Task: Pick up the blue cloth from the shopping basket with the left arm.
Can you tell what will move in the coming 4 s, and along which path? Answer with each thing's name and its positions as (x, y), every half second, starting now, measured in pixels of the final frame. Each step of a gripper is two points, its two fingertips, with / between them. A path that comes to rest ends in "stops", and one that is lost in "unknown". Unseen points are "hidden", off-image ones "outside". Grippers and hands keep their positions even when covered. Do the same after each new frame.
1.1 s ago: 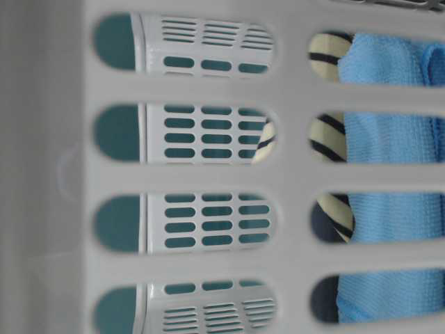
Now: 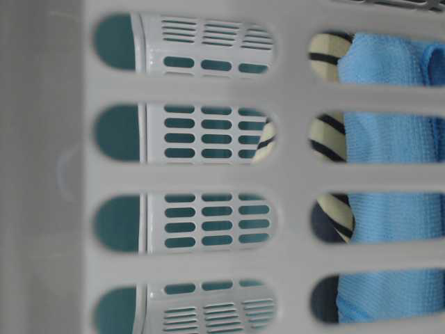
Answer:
blue cloth: (395, 181) (395, 181) (395, 181) (394, 189) (357, 188) (210, 170) (117, 157) (146, 181) (158, 216)
robot gripper: outside (191, 153)/(188, 268) (388, 159)/(381, 259) (416, 192)/(414, 230) (403, 205)/(405, 223) outside outside outside outside

